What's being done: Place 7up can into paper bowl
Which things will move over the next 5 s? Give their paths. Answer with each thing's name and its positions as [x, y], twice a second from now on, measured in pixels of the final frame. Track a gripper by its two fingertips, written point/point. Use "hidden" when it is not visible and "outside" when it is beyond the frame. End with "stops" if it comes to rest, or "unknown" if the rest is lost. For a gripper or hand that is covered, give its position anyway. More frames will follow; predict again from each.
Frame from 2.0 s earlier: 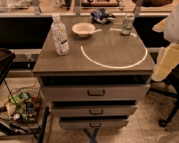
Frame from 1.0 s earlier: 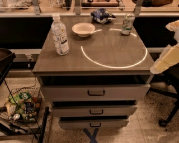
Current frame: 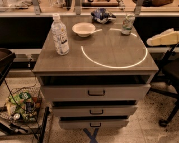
robot gripper with yellow fingers: [149, 42]/[153, 38] [149, 38]/[153, 34] [146, 37]/[150, 34] [134, 33]/[139, 29] [128, 29]/[133, 26] [125, 26]/[129, 23] [124, 25]/[128, 22] [122, 25]/[126, 22] [120, 24]/[124, 20] [119, 23]/[124, 19] [121, 22]/[125, 19]

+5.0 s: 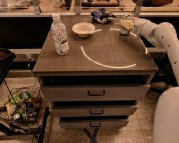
green and silver 7up can: [126, 24] [125, 24] [123, 18] [119, 11] [108, 9] [97, 11] [87, 15] [83, 18] [81, 19] [82, 20] [84, 22]
robot gripper with yellow fingers: [121, 22]/[125, 19] [120, 22]/[124, 19] [118, 17]/[121, 14] [113, 10]/[116, 7] [102, 8]/[105, 5] [91, 10]/[94, 7] [81, 15]/[84, 11] [78, 17]/[81, 14] [77, 18]/[79, 15] [77, 20]/[80, 16] [78, 22]/[81, 18]

